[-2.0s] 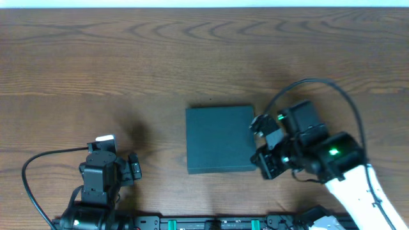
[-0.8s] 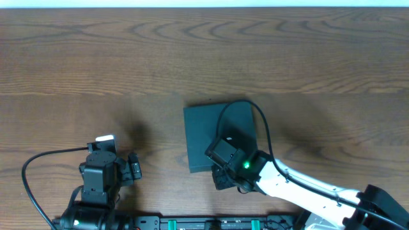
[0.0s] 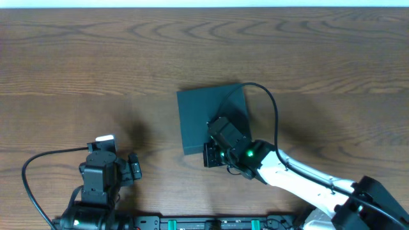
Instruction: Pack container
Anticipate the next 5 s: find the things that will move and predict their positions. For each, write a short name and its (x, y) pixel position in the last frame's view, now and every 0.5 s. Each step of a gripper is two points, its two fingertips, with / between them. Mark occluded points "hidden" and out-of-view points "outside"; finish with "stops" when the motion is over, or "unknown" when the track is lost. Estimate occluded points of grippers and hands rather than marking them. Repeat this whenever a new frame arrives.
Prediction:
dark green box: (214, 118) (213, 109) (213, 102) (213, 95) (213, 90) stops
robot's right gripper: (205, 154)/(205, 154) (207, 143)/(207, 143) (203, 131)/(203, 131) (210, 122)/(210, 122) (209, 113)/(209, 113) (207, 111)/(207, 111) (204, 120)/(204, 120) (204, 117)/(204, 117) (199, 116)/(199, 116) (229, 103)/(229, 103) (269, 100)/(289, 90)

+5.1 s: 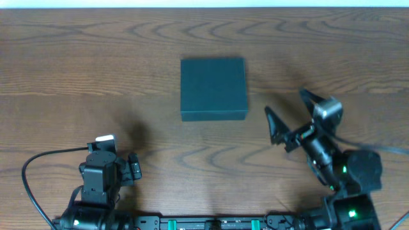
robot's left gripper: (99, 159)/(132, 153) (99, 159)/(132, 153) (99, 159)/(132, 153) (99, 159)/(132, 153) (99, 159)/(132, 153) (99, 159)/(132, 153) (97, 153)/(131, 147) (92, 120)/(127, 118) (101, 125)/(135, 123) (105, 128)/(138, 127) (99, 129)/(133, 126)
robot's right gripper: (266, 108)/(299, 90) (287, 109)/(319, 108) (292, 116)/(328, 113) (291, 121)/(326, 118) (285, 127)/(318, 125) stops

